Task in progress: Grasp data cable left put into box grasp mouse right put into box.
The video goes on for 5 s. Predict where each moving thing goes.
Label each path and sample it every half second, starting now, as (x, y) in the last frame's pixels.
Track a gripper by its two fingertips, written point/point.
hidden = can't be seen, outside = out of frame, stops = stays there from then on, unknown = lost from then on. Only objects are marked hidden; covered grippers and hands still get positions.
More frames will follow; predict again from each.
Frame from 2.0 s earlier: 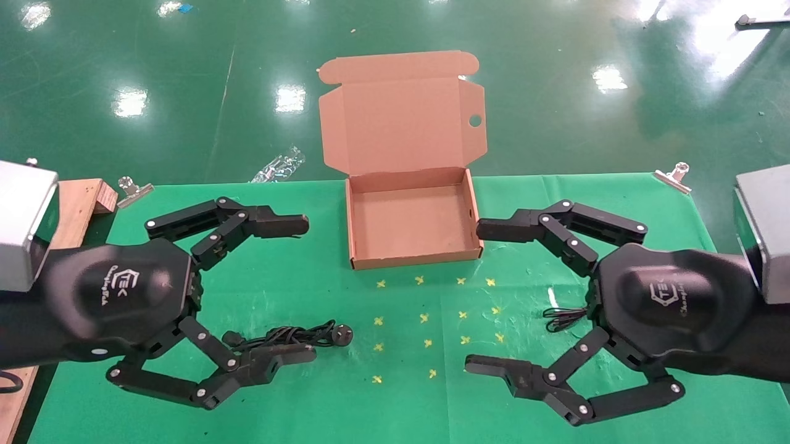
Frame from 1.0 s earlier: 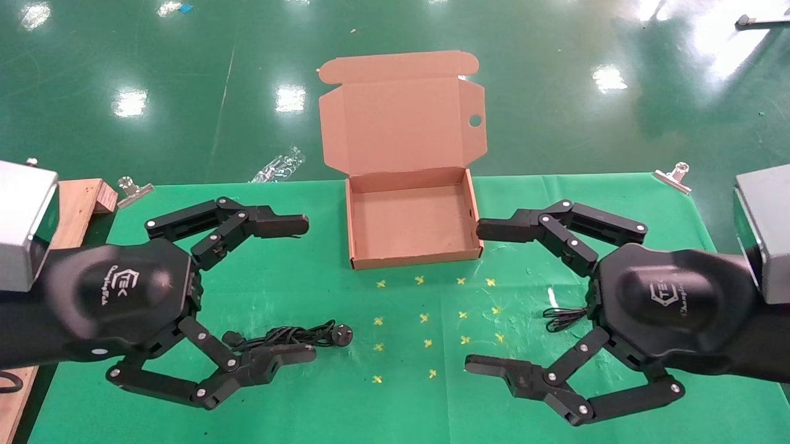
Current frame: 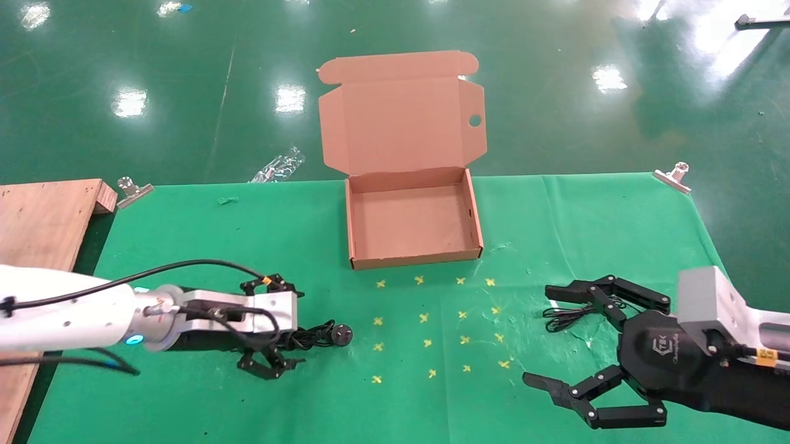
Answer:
black bundled power cable: (289, 337) (289, 337) (289, 337) (289, 337) (289, 337) (289, 337) (289, 337) (291, 332) (291, 332) (327, 255) (424, 204)
black wired mouse: (657, 334) (657, 334) (657, 334) (657, 334) (657, 334) (657, 334) (657, 334) (657, 334) (657, 334) (627, 263) (622, 196)
robot's left gripper: (291, 360)/(293, 309) (290, 357)/(293, 309) (291, 357)/(294, 308) (291, 357)/(294, 308) (291, 357)/(294, 308) (291, 356)/(294, 309) (294, 352)/(296, 313) (297, 342)/(298, 322) (298, 331)/(298, 320) (345, 265)/(345, 254) (417, 217)/(416, 207)
robot's right gripper: (543, 364)/(559, 297) (548, 371)/(564, 306) (603, 382)/(613, 326) (607, 341)/(613, 294) (601, 330)/(606, 285) (600, 329)/(605, 286) (598, 323)/(602, 291) (596, 313)/(598, 300) (599, 297)/(599, 293) (627, 212)/(627, 209) (669, 165)/(670, 162)

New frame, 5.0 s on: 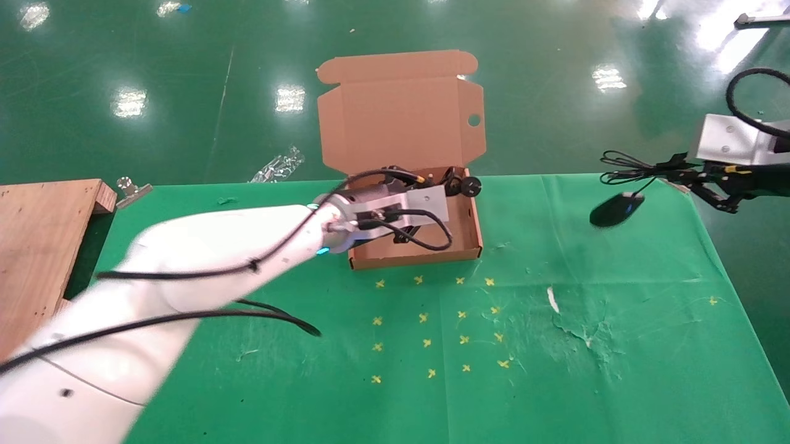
black bundled power cable: (423, 203) (430, 215) (430, 221) stops
black wired mouse: (622, 197) (627, 180) (579, 177) (464, 177) (389, 217) (387, 226) (389, 231) (395, 251) stops
robot's left gripper: (414, 218)/(413, 208) (429, 216)/(430, 205) (381, 190)/(378, 171) (309, 155)/(294, 122) (308, 160)/(289, 119) (306, 160)/(287, 118) (307, 161)/(287, 119) (307, 161)/(287, 119) (307, 161)/(287, 119) (304, 187)/(282, 147) (313, 235)/(289, 197)
robot's right gripper: (667, 168)/(668, 164) (655, 122)/(656, 118) (598, 117)/(599, 113) (497, 134)/(497, 130) (421, 176)/(421, 173) (433, 189)/(433, 184) (432, 194)/(434, 178) (432, 208)/(443, 171) (440, 223)/(459, 170) (456, 250)/(476, 184) (485, 316)/(495, 224)

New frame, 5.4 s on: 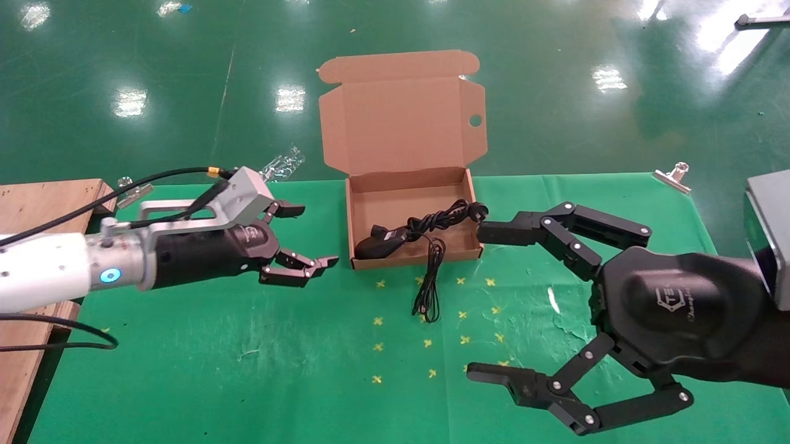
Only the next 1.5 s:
robot's left gripper: (327, 261)/(304, 219) (334, 290)/(317, 231) (298, 352)/(297, 247) (293, 360)/(293, 250)

